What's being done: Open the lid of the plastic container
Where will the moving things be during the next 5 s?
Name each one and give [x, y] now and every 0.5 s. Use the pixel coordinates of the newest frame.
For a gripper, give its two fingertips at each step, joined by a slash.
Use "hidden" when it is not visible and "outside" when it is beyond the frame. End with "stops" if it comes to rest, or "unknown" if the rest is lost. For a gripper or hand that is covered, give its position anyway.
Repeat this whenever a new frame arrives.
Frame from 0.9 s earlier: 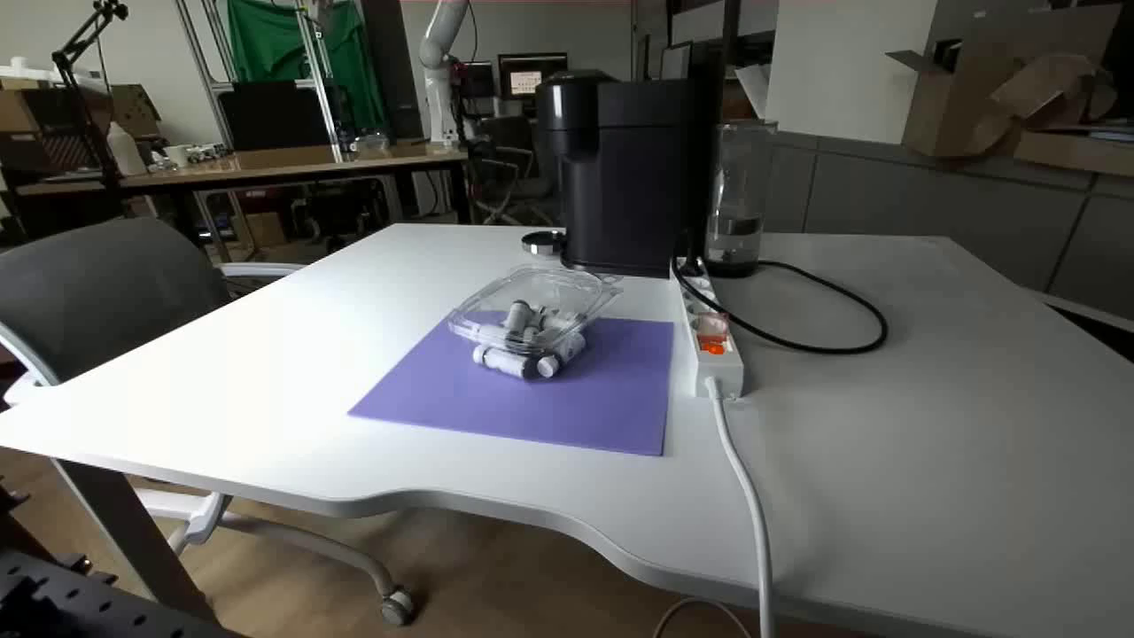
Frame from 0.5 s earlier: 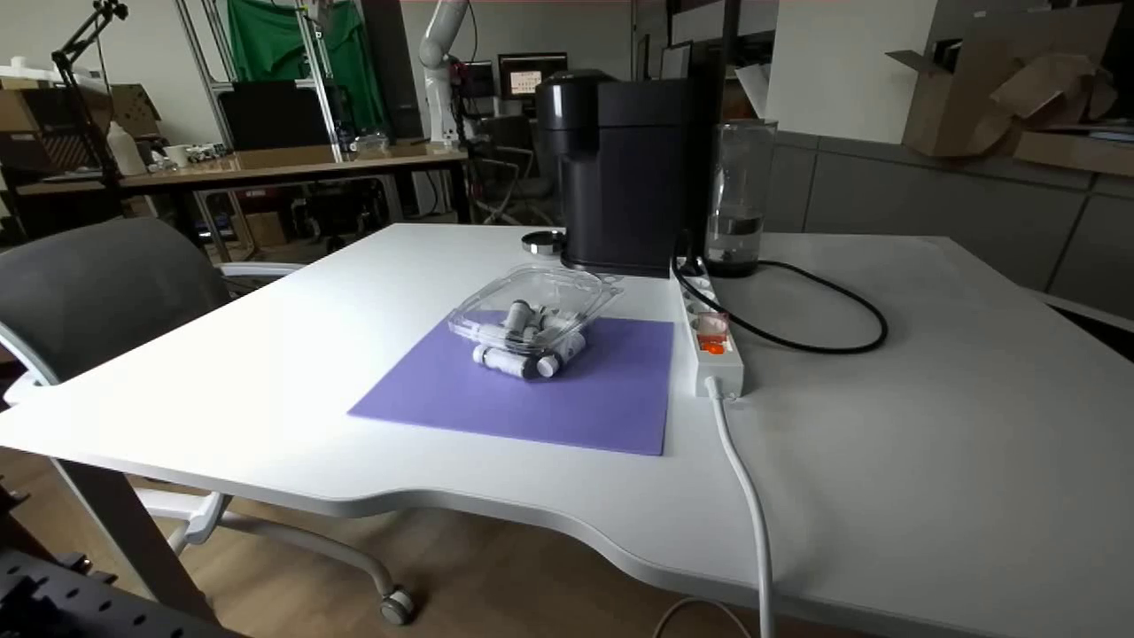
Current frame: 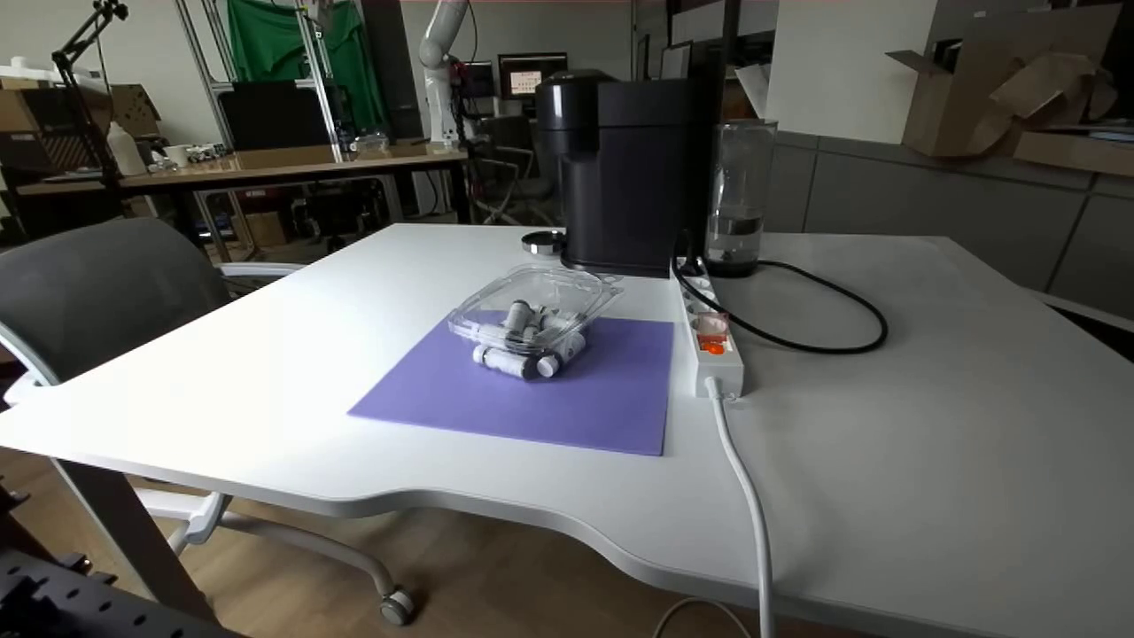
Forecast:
robot gripper: outside outside outside [553, 81]/[658, 85] [551, 108]/[654, 111] [556, 153]/[649, 156] [561, 198]/[644, 200] [565, 228]/[641, 229] [567, 248]/[641, 248] [570, 267]/[641, 267] [562, 275]/[633, 279]

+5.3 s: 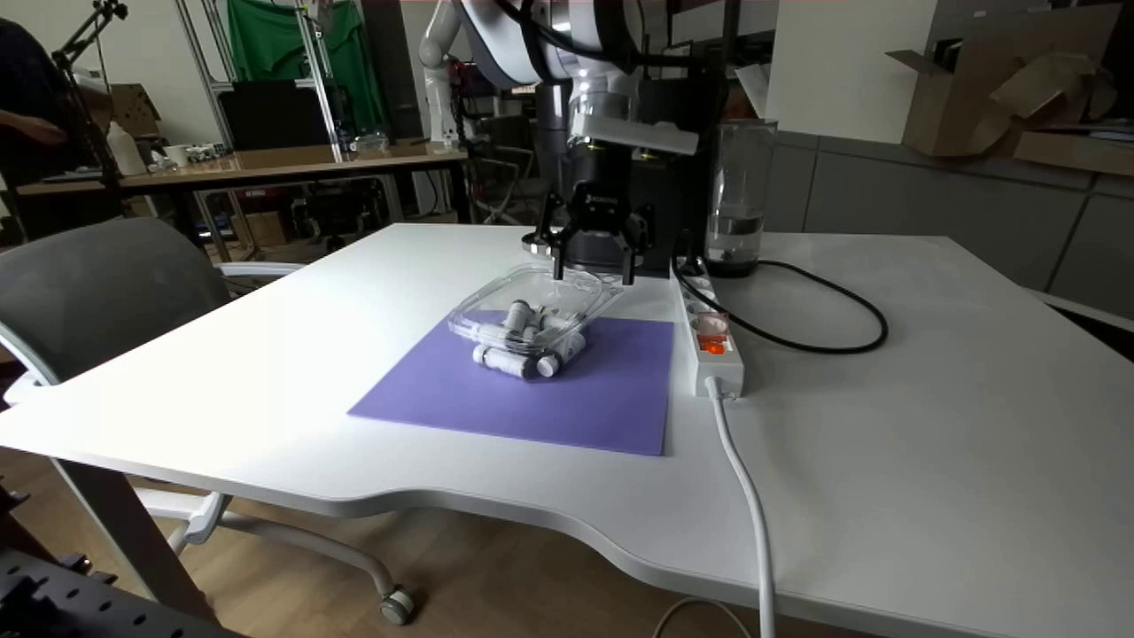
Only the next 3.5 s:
clear plastic lid: [533, 303] [520, 289] [508, 290] [490, 264] [458, 259] [425, 255] [412, 279] [408, 314]
robot gripper: [556, 278]/[627, 284] [539, 274]/[610, 285] [516, 262]/[585, 278] [478, 246]/[547, 266] [442, 236]/[512, 247] [405, 227]/[478, 228] [368, 208]/[441, 202] [331, 186]/[406, 174]

